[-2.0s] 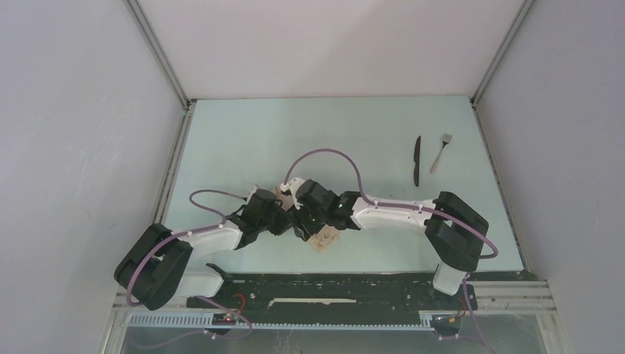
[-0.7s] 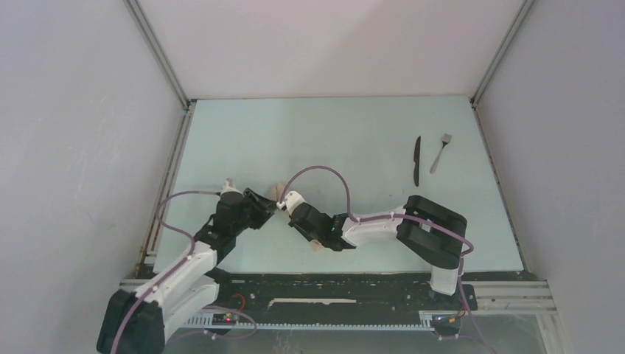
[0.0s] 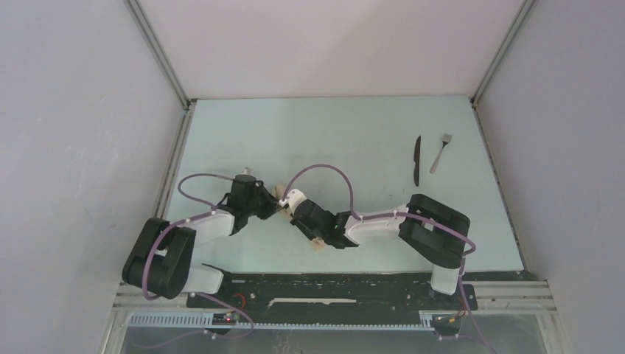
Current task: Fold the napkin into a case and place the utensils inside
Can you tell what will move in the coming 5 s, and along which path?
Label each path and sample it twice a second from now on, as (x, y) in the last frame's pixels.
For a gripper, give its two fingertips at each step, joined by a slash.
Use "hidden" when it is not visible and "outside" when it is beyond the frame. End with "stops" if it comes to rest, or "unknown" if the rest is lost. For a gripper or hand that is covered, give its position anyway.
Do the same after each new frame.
beige cloth napkin: (299, 217) (296, 222) (296, 223) (312, 215) (322, 213) (323, 213) (323, 212) (321, 212) (325, 206) (329, 196) (328, 194)
robot's left gripper: (284, 204)/(284, 204) (273, 201)/(274, 200) (243, 175)/(250, 170) (264, 189)/(272, 184) (307, 194)/(312, 191) (309, 186)/(313, 183) (305, 182)/(312, 178) (301, 186)/(307, 182) (298, 179)/(306, 174) (298, 184)/(309, 181) (295, 203)/(304, 201)
robot's right gripper: (303, 224)/(303, 224) (300, 229)/(300, 229) (295, 226)/(295, 226) (317, 215)/(317, 215) (340, 199)/(347, 201) (340, 217)/(348, 216) (338, 231)/(345, 232) (320, 225)/(327, 224) (338, 237)/(348, 237) (358, 168)/(369, 172) (352, 188)/(360, 193)

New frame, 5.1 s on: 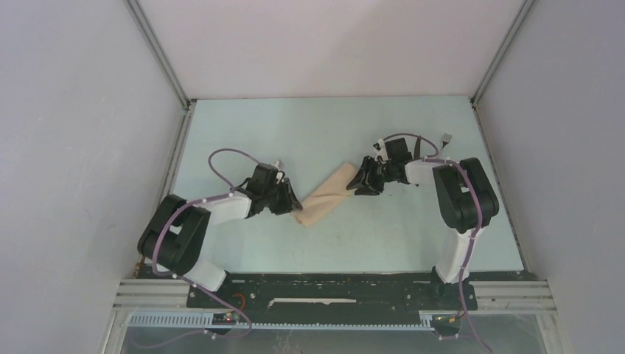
beige cloth napkin: (327, 195) (307, 204) (306, 204) (306, 204) (303, 204) (294, 207) stops
robot's left gripper: (296, 209)/(301, 207) (277, 222)/(288, 217) (292, 235)/(295, 234) (286, 230)/(294, 227) (289, 220)/(300, 216) (288, 217)/(299, 214) (280, 213)/(291, 210) (281, 210)/(293, 208) (286, 210)/(300, 211) (289, 212)/(303, 213) (292, 210)/(305, 211)
robot's right gripper: (347, 188)/(353, 193) (321, 191)/(328, 193) (320, 195)/(328, 200) (302, 196)/(307, 203) (320, 180)/(327, 186) (309, 213)/(312, 215) (283, 222)/(289, 225) (348, 177)/(363, 180) (410, 158)/(428, 161) (443, 147)/(459, 154) (441, 135)/(456, 142)

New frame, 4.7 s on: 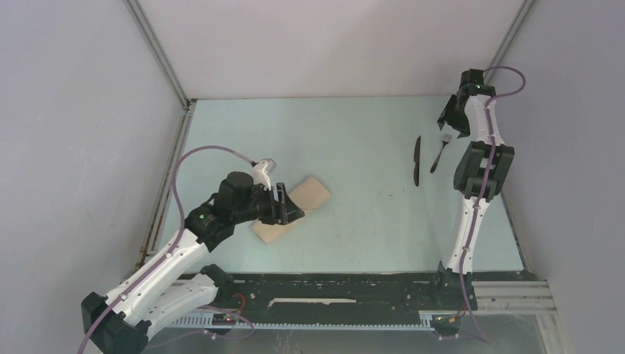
silver fork: (440, 153) (440, 153) (430, 148) (403, 138) (383, 130) (375, 127) (374, 127) (375, 128) (369, 164) (360, 200) (355, 208)
robot's left gripper: (290, 212)/(304, 213) (292, 210)/(306, 211) (293, 208)/(307, 209) (299, 186)/(310, 183) (302, 158)/(313, 155) (301, 176)/(311, 173) (302, 178)/(312, 176) (304, 179)/(313, 177) (301, 180)/(311, 176) (320, 190)/(335, 185) (354, 188)/(368, 187)
robot's right gripper: (443, 130)/(458, 137) (441, 142)/(454, 147) (443, 143)/(449, 145) (425, 116)/(430, 118) (375, 120)/(382, 122) (372, 113)/(387, 121) (374, 119)/(384, 125) (375, 129)/(377, 129) (373, 161)/(373, 161) (356, 207)/(367, 210) (409, 196)/(420, 202)

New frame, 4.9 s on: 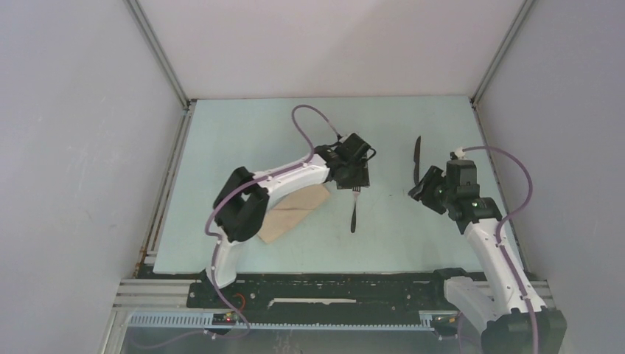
silver fork: (355, 208) (355, 208) (354, 208) (341, 196) (314, 181) (307, 185) (303, 192) (296, 199) (290, 203) stops
robot's left gripper: (352, 187)/(367, 185) (353, 196)/(362, 196) (355, 198)/(356, 198) (347, 191)/(347, 191) (312, 176)/(312, 176) (318, 175)/(318, 175) (313, 187)/(313, 187) (304, 194)/(304, 194) (298, 196)/(298, 196) (293, 201)/(293, 201) (289, 198)/(296, 204)

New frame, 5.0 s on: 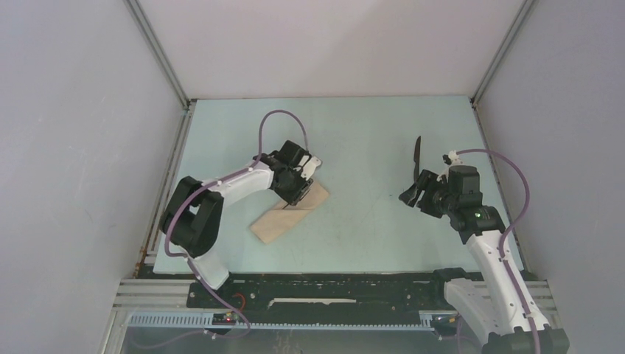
dark table knife: (417, 160) (417, 160) (417, 160) (418, 161) (419, 161) (417, 165) (402, 176) (378, 185) (373, 184) (373, 184) (369, 189)
robot's left gripper: (289, 197)/(296, 203) (300, 160)/(315, 170) (301, 164)/(317, 172) (300, 163)/(316, 170) (300, 163)/(315, 170) (299, 162)/(315, 170) (306, 167)/(320, 167) (332, 183)/(341, 177) (369, 169)/(384, 172) (365, 186)/(377, 191) (370, 192)/(371, 193)
robot's right gripper: (400, 197)/(416, 203) (402, 144)/(421, 152) (418, 156)/(436, 161) (414, 168)/(426, 171) (417, 169)/(423, 170) (418, 169)/(418, 169) (407, 189)/(407, 189) (379, 200)/(379, 200) (399, 190)/(410, 195) (406, 196)/(417, 201) (406, 196)/(417, 201)

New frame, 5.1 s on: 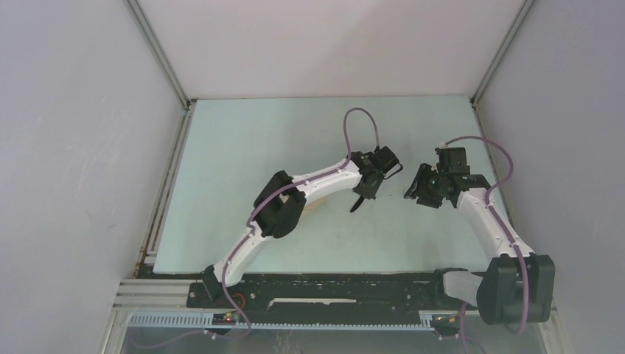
dark table knife: (367, 191) (344, 217) (344, 217) (343, 217) (339, 211) (327, 196) (315, 189) (314, 194) (304, 202) (299, 206) (297, 207)
robot's left gripper: (364, 196)/(365, 197) (336, 221)/(347, 229) (341, 215)/(348, 222) (344, 219)/(344, 219) (343, 212)/(343, 212) (324, 194)/(324, 194) (320, 186)/(320, 186) (315, 194)/(315, 194) (307, 201)/(307, 201) (301, 208)/(301, 208) (297, 208)/(301, 212)

